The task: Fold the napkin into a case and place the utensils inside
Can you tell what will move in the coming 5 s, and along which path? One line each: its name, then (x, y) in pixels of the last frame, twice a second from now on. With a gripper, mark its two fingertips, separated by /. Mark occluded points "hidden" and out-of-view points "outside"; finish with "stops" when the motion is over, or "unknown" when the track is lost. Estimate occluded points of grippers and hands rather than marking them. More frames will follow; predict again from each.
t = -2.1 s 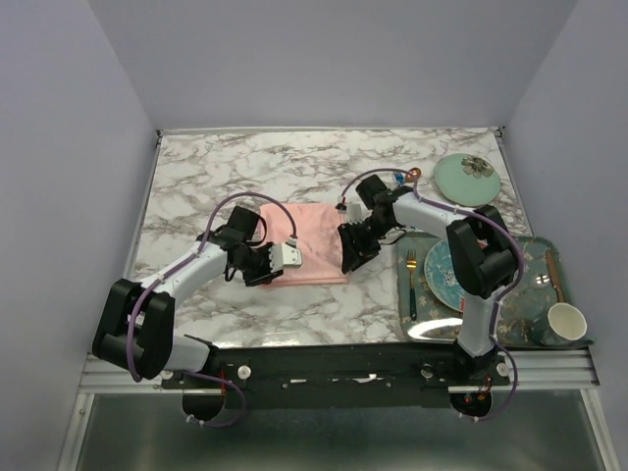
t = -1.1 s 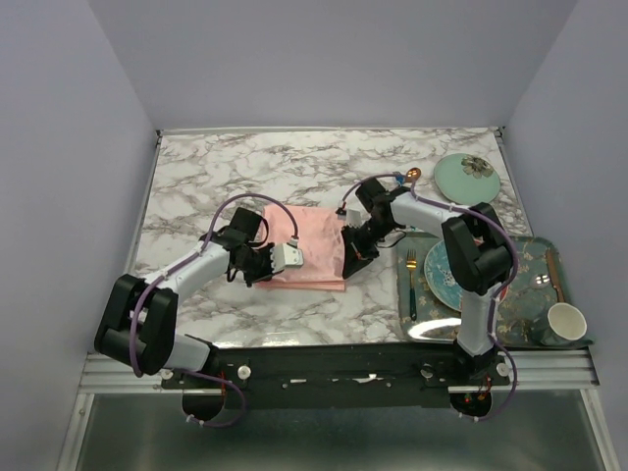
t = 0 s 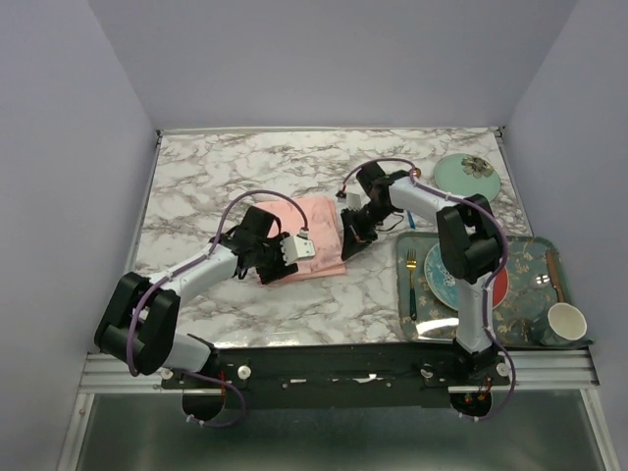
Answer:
robot's left gripper: (279, 260)/(283, 277) (304, 260)/(308, 279) (312, 251)/(316, 270) (312, 255)/(316, 276) (311, 258)/(314, 278) (312, 247)/(316, 268) (311, 252)/(314, 273) (311, 256)/(314, 276) (311, 257)/(313, 277) (305, 256)/(310, 278) (271, 200)/(288, 211)
robot's right gripper: (343, 258)/(343, 258) (344, 261)/(344, 261) (344, 262)/(344, 262) (346, 261)/(346, 261) (346, 261)/(346, 261) (346, 262)/(346, 262) (346, 262)/(346, 262) (346, 263)/(346, 263) (346, 269)/(346, 269) (346, 270)/(347, 270) (345, 248)/(359, 244)

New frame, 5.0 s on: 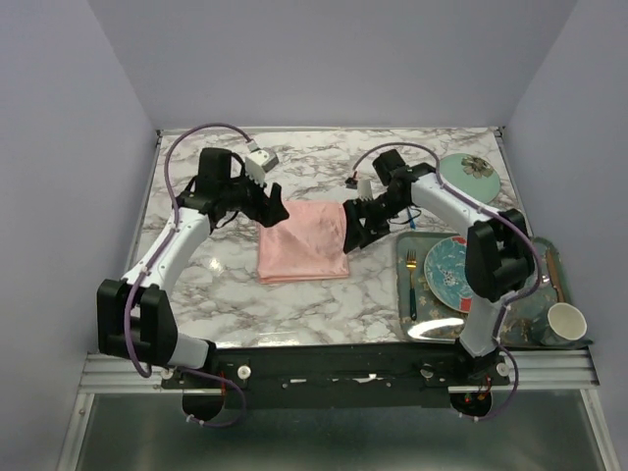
pink napkin: (303, 241) (303, 241) (303, 241) (303, 241) (303, 243) (304, 244) (305, 245) (303, 245) (298, 244) (290, 248) (289, 248)
robot's left gripper: (271, 201)/(289, 215) (286, 204)/(287, 204) (282, 216)/(283, 214) (278, 226)/(284, 218) (288, 265)/(297, 250) (287, 267)/(295, 255) (293, 280)/(302, 267) (290, 248)/(299, 240) (286, 233)/(294, 219) (279, 240)/(288, 226) (258, 202)/(261, 203)
robot's right gripper: (345, 251)/(359, 247) (325, 229)/(331, 230) (326, 255)/(332, 258) (322, 245)/(334, 248) (316, 271)/(328, 279) (320, 272)/(333, 279) (323, 273)/(336, 279) (324, 274)/(338, 279) (324, 271)/(339, 273) (325, 264)/(339, 261) (340, 258)/(349, 254)

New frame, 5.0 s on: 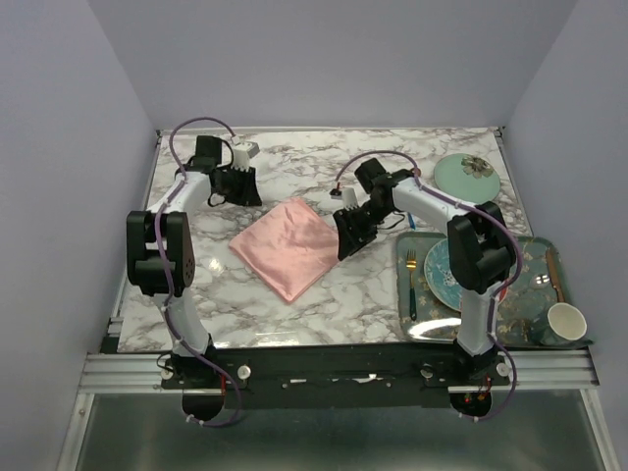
pink napkin: (289, 248) (293, 254) (297, 261) (299, 264) (302, 267) (303, 268) (302, 268) (297, 271) (293, 273) (309, 265) (312, 265)
robot's left gripper: (258, 202)/(261, 203) (251, 250)/(253, 250) (257, 271)/(263, 275) (249, 249)/(256, 253) (258, 269)/(261, 271) (258, 269)/(263, 272) (252, 260)/(261, 263) (243, 249)/(253, 250) (251, 244)/(256, 243) (259, 236)/(264, 233) (293, 247)/(295, 246)
robot's right gripper: (340, 258)/(349, 254) (352, 255)/(363, 253) (346, 238)/(358, 235) (348, 242)/(358, 240) (347, 238)/(354, 237) (351, 239)/(351, 239) (349, 236)/(349, 236) (339, 245)/(339, 245) (334, 240)/(334, 240) (354, 235)/(354, 235) (361, 244)/(361, 244)

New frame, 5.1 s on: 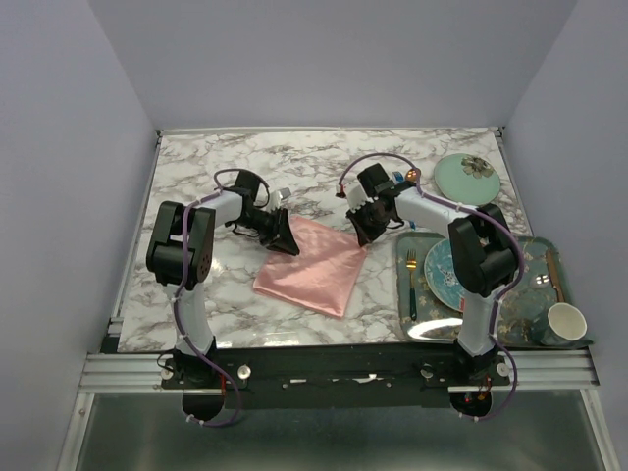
pink napkin: (312, 266) (309, 270) (305, 274) (304, 273) (299, 264) (299, 269) (299, 275) (296, 276) (292, 274) stops
robot's left gripper: (296, 252)/(299, 251) (294, 259)/(294, 259) (296, 261)/(296, 261) (294, 258)/(294, 258) (284, 251)/(286, 250) (284, 266)/(284, 266) (284, 265)/(284, 265) (278, 264)/(279, 263) (257, 220)/(270, 210) (274, 226)/(285, 219) (278, 231)/(278, 231)
robot's right gripper: (360, 244)/(360, 244) (348, 246)/(348, 246) (340, 269)/(340, 269) (342, 270)/(342, 270) (336, 264)/(336, 264) (335, 263)/(335, 263) (338, 287)/(338, 287) (335, 285)/(335, 285) (334, 280)/(334, 280) (334, 278)/(334, 278) (334, 273)/(334, 273)

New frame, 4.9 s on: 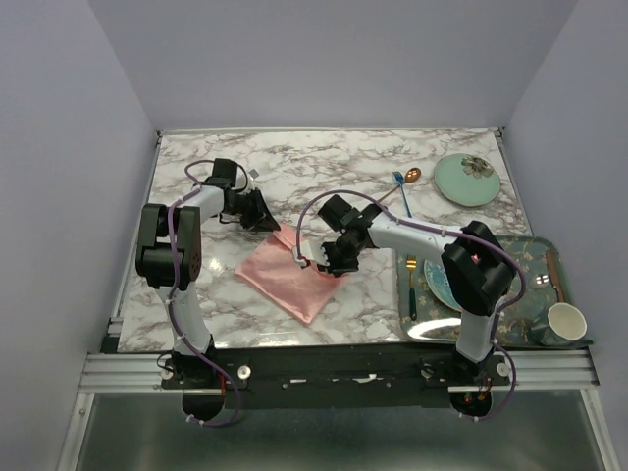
pink napkin: (291, 275) (289, 279) (287, 280) (282, 271) (279, 267) (279, 267) (279, 268) (279, 268) (277, 269) (276, 267) (279, 261)
robot's left gripper: (279, 228)/(279, 228) (274, 237)/(274, 237) (267, 245)/(267, 245) (258, 237)/(258, 237) (245, 234)/(252, 227) (270, 255)/(270, 255) (273, 261)/(273, 261) (273, 261)/(273, 261) (267, 243)/(269, 241) (271, 223)/(277, 220) (245, 229)/(248, 232)
robot's right gripper: (335, 275)/(335, 275) (332, 273)/(332, 273) (332, 278)/(332, 278) (326, 263)/(326, 263) (324, 259)/(324, 259) (324, 259)/(324, 259) (325, 262)/(325, 262) (322, 267)/(322, 267) (324, 270)/(324, 270) (322, 263)/(322, 263) (325, 250)/(325, 250)

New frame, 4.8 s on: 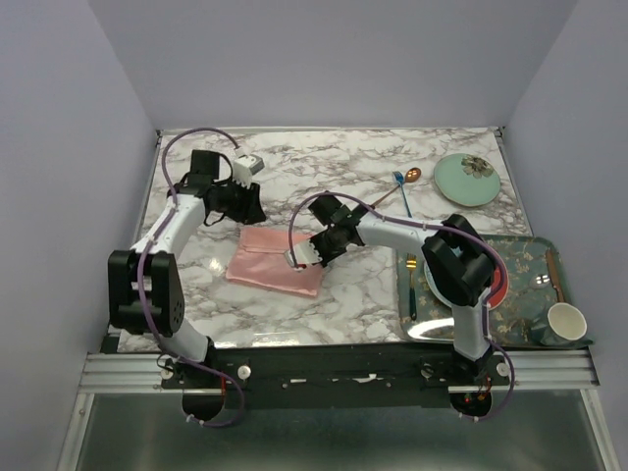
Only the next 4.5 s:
robot's left gripper: (258, 214)/(265, 217) (259, 265)/(259, 265) (298, 284)/(298, 284) (306, 277)/(306, 277) (305, 279)/(305, 279) (305, 281)/(305, 281) (306, 281)/(306, 281) (306, 280)/(306, 280) (291, 242)/(291, 242) (257, 199)/(257, 199)
robot's right gripper: (323, 253)/(323, 253) (326, 250)/(326, 250) (325, 253)/(325, 253) (320, 249)/(320, 249) (319, 252)/(319, 252) (315, 253)/(315, 253) (313, 259)/(313, 259) (315, 267)/(315, 267) (317, 264)/(317, 264) (325, 255)/(325, 255)

